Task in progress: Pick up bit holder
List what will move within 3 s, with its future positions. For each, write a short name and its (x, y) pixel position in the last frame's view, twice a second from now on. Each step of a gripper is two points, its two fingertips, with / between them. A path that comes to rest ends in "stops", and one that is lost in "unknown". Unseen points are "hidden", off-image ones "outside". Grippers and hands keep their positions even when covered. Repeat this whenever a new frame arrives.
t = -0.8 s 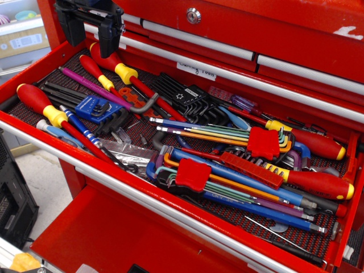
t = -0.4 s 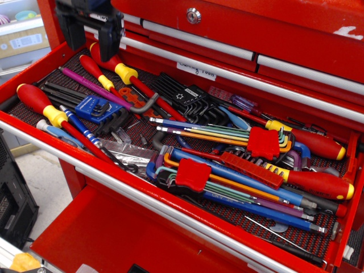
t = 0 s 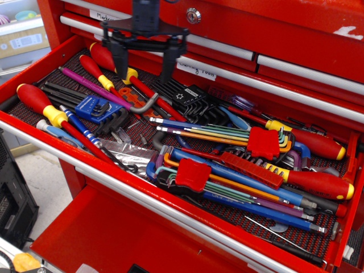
red bit holder: (252, 168) (252, 168) (252, 168) (253, 169) (255, 171) (250, 166) (246, 161)
black robot gripper: (122, 80)/(164, 83) (194, 113)/(232, 103) (224, 149)/(258, 132) (239, 169)/(270, 147) (243, 179)/(273, 155) (239, 169)/(262, 152) (236, 160)/(251, 150)

